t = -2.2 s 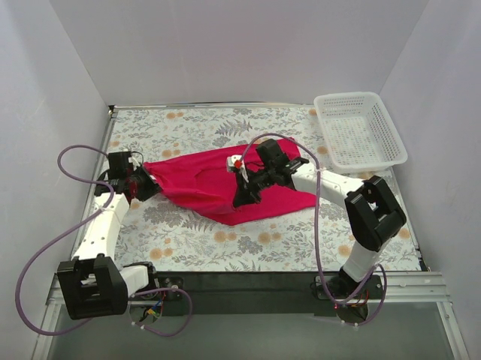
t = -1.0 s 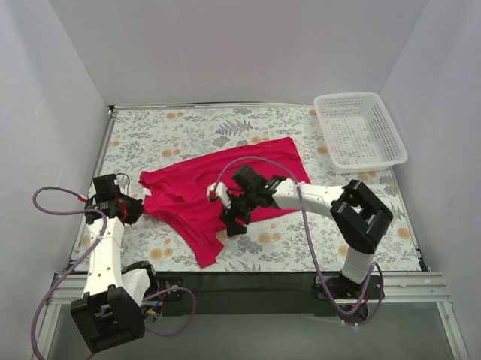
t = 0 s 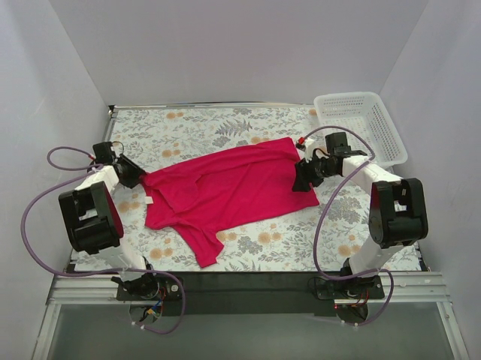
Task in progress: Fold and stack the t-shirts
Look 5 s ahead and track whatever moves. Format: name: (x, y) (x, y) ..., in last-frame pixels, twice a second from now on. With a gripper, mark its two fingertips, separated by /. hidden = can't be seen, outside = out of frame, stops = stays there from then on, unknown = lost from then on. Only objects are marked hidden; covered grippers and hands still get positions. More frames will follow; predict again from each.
robot's left gripper: (141, 180)/(146, 173) (143, 177)/(147, 172) (143, 169)/(145, 166) (138, 162)/(140, 160) (137, 162)/(143, 154) (135, 177)/(143, 164) (147, 193)/(154, 180) (151, 202)/(157, 190) (150, 203)/(157, 190) (146, 193)/(154, 181) (162, 170)/(178, 163)
robot's right gripper: (292, 189)/(300, 182) (300, 196)/(308, 191) (304, 196)/(312, 192) (307, 196)/(316, 192) (308, 197)/(317, 192) (284, 146)/(293, 140) (286, 143)/(294, 139) (288, 143)/(291, 141) (292, 132)/(293, 132) (285, 133)/(298, 127) (279, 168)/(280, 146)

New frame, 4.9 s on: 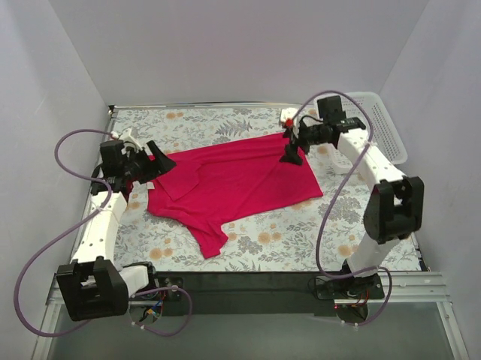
robot's left gripper: (159, 170)/(174, 163) (159, 174)/(176, 167) (159, 187)/(177, 179) (169, 201)/(184, 193) (171, 198)/(186, 191) (171, 196)/(186, 189) (172, 196)/(187, 189) (176, 193)/(191, 188) (196, 188)/(209, 194) (214, 195)/(217, 212) (225, 208)/(225, 222)
robot's right gripper: (279, 160)/(282, 139) (246, 256)/(234, 239) (218, 252)/(215, 237) (217, 256)/(217, 245) (215, 255)/(218, 249) (215, 257)/(219, 251) (213, 255)/(219, 247) (216, 250)/(217, 249) (219, 229)/(220, 228) (228, 223)/(227, 221) (225, 221)/(225, 219)

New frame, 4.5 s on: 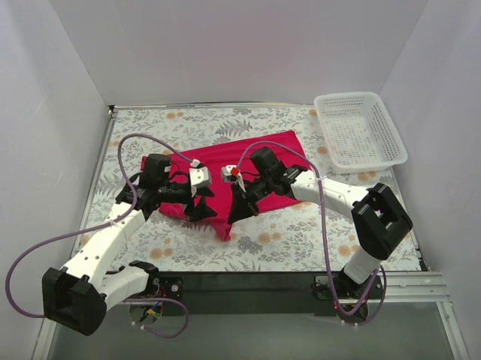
robot's left gripper: (215, 196)/(218, 214) (225, 209)/(225, 222) (224, 215)/(225, 219) (218, 221)/(218, 223) (213, 223)/(214, 226) (212, 227)/(212, 229) (210, 231)/(210, 233) (207, 236)/(207, 238) (207, 228)/(208, 230) (202, 221)/(203, 223) (193, 193)/(195, 195)
robot's right gripper: (227, 222)/(227, 221) (225, 221)/(225, 220) (226, 222)/(225, 220) (248, 226)/(244, 206) (316, 216)/(314, 197) (319, 204)/(316, 189) (321, 194)/(321, 192) (321, 170)/(321, 168) (319, 167)/(319, 165) (315, 159)/(315, 157) (307, 153)/(307, 152)

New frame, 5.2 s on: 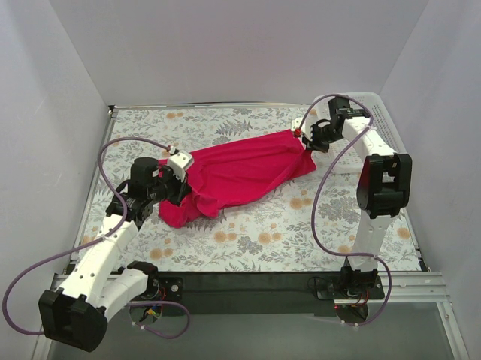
robot's left gripper: (191, 188)/(193, 189) (183, 178)/(185, 179) (179, 170)/(181, 170) (178, 165)/(180, 166) (177, 160)/(180, 161) (178, 159)/(181, 160) (184, 185)/(186, 186) (187, 196)/(189, 198) (188, 185)/(190, 186) (186, 188)/(188, 189) (183, 192)/(185, 193)
robot's right gripper: (307, 151)/(307, 149) (309, 152)/(309, 151) (308, 148)/(308, 146) (304, 149)/(304, 147) (303, 148)/(304, 146) (308, 160)/(309, 158) (319, 187)/(319, 185) (322, 187)/(322, 185) (312, 168)/(312, 166) (317, 187)/(317, 185) (322, 191)/(321, 190)

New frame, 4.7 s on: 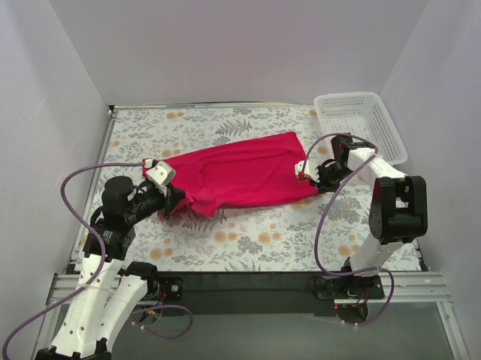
robot's left gripper: (186, 191)/(188, 193) (181, 189)/(184, 190) (181, 177)/(184, 179) (174, 170)/(176, 171) (175, 168)/(178, 169) (176, 166)/(178, 167) (178, 166)/(180, 167) (180, 159)/(182, 160) (183, 156)/(185, 157) (192, 153)/(194, 155) (197, 148)/(199, 150)
robot's right gripper: (319, 193)/(319, 192) (321, 184)/(321, 182) (312, 169)/(312, 167) (306, 165)/(306, 163) (306, 164)/(306, 163) (304, 165)/(305, 157) (277, 184)/(276, 175) (262, 189)/(262, 185) stops

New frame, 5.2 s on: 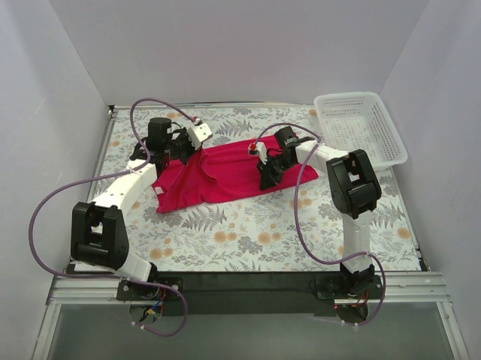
robot's left gripper: (200, 148)/(202, 150) (203, 147)/(204, 149) (198, 150)/(199, 152) (190, 144)/(197, 150) (165, 127)/(189, 132) (157, 197)/(176, 185) (154, 210)/(170, 197) (161, 208)/(165, 205) (156, 207)/(158, 205) (153, 206)/(155, 205) (152, 205)/(154, 203)
robot's right gripper: (260, 190)/(261, 187) (260, 190)/(261, 187) (260, 190)/(261, 187) (260, 190)/(261, 186) (255, 184)/(258, 176) (214, 181)/(213, 168) (211, 179)/(211, 167) (210, 178)/(210, 170) (212, 170)/(212, 168) (220, 163)/(221, 162) (223, 163)/(223, 162)

